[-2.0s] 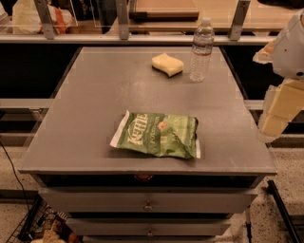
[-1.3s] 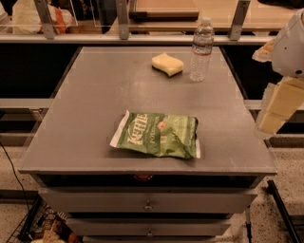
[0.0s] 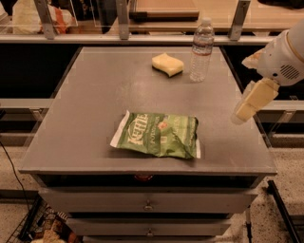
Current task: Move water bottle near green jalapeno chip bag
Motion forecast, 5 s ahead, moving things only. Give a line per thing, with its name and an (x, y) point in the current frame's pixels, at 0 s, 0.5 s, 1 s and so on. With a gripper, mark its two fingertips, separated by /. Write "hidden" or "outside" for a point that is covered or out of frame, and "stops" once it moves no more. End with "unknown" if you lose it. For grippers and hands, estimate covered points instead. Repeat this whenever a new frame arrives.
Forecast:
clear plastic water bottle: (201, 51) (201, 51) (201, 51) (201, 51) (201, 51) (201, 51) (201, 51) (199, 51) (199, 48) (199, 44) (199, 41)
robot gripper: (236, 120)/(243, 63) (224, 108)/(238, 57) (212, 96)/(234, 52) (201, 85)/(228, 46) (193, 77)/(226, 41) (188, 69)/(223, 35) (182, 65)/(218, 32) (185, 58)/(203, 39) (187, 53)/(198, 38) (188, 48)/(198, 35) (188, 45)/(198, 32)

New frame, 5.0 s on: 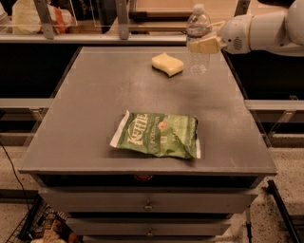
clear plastic water bottle: (199, 41) (191, 50) (182, 64) (178, 73) (176, 77) (176, 78) (176, 79) (174, 81) stops
robot gripper: (188, 45)/(198, 32) (181, 56)/(189, 41) (173, 70)/(181, 53) (170, 79)/(177, 61) (169, 83)/(176, 65) (169, 84)/(176, 66) (168, 85)/(175, 67) (167, 87)/(174, 69) (167, 87)/(173, 69) (172, 95)/(174, 61) (181, 101)/(181, 56)

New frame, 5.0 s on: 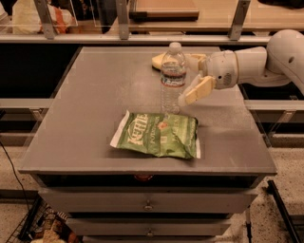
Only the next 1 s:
robot gripper: (181, 101)/(181, 56) (190, 104)/(190, 55) (208, 109)/(208, 55)

